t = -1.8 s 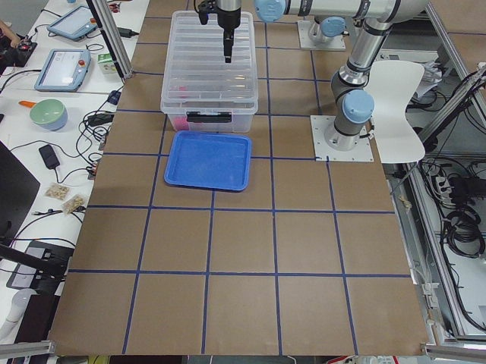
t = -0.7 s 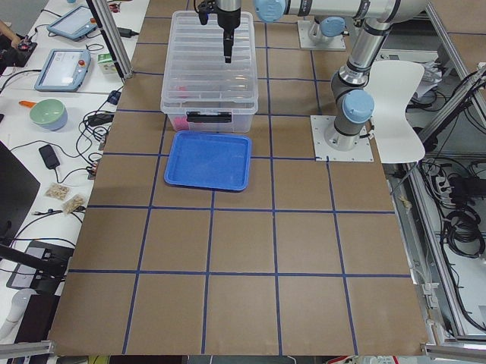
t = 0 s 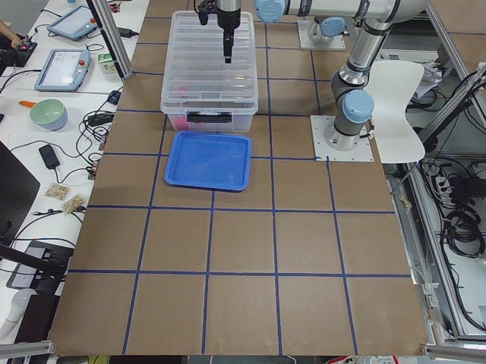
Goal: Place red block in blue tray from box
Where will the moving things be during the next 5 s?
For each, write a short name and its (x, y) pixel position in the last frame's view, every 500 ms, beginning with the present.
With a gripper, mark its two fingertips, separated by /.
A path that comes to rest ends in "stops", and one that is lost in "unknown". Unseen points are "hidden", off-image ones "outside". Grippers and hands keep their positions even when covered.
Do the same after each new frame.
clear plastic box lid: (210, 56) (210, 56) (210, 55) (210, 52) (210, 50) (211, 46) (211, 41) (211, 37) (211, 33) stops
robot's right gripper: (222, 6)/outside (219, 15)/(220, 5) (217, 19)/(219, 9) (216, 16)/(217, 6) (215, 13)/(217, 3) (215, 8)/outside (216, 5)/outside (216, 2)/outside outside stops

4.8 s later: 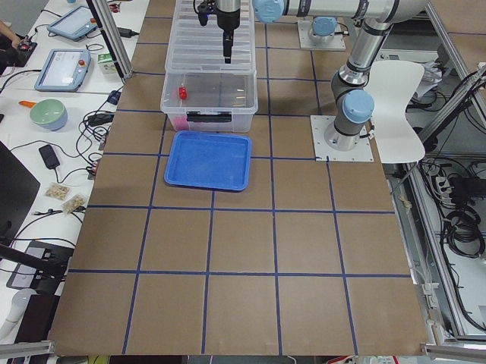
robot's left gripper: (228, 63)/(230, 48) (228, 64)/(230, 49) (230, 72)/(231, 57) (226, 87)/(228, 72) (224, 96)/(226, 82) (224, 104)/(226, 90) (226, 111)/(228, 97) (227, 115)/(228, 101) (230, 119)/(231, 105) (231, 117)/(231, 111) (228, 112)/(228, 107)

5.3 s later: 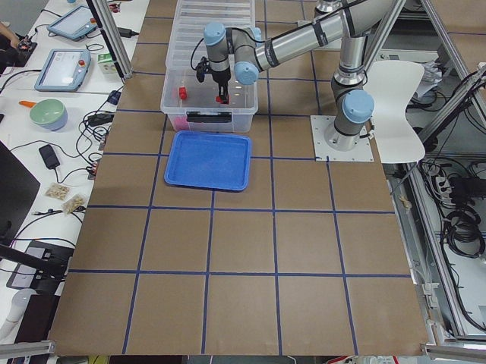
clear plastic box lid: (212, 27) (212, 27) (212, 28) (212, 29) (212, 30) (211, 36) (211, 44) (210, 51) (210, 53) (210, 56) (210, 58)
red block: (222, 99) (219, 86) (217, 108) (214, 133) (212, 158) (212, 163) stops
robot's left gripper: (226, 103)/(227, 97) (223, 89)/(224, 84) (219, 110)/(220, 104) (214, 140)/(217, 133) (213, 164)/(215, 157) (210, 171)/(215, 157) (208, 163)/(215, 145) (211, 146)/(219, 128) (213, 117)/(222, 100) (218, 89)/(224, 74) (223, 72)/(228, 57)
robot's right gripper: outside outside outside outside outside outside (221, 4)/outside (221, 10)/(222, 0) (221, 12)/(223, 2) (220, 12)/(222, 3) outside

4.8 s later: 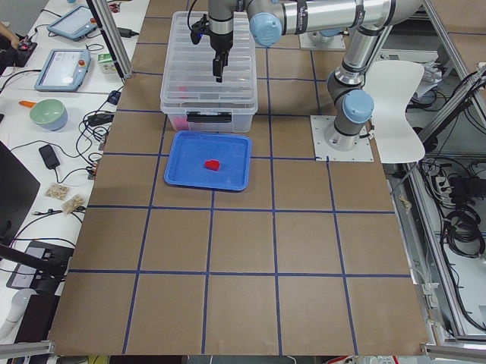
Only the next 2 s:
robot's left gripper: (220, 79)/(226, 64) (228, 65)/(232, 50) (228, 62)/(231, 47) stops
robot's right gripper: (220, 4)/outside outside outside stops

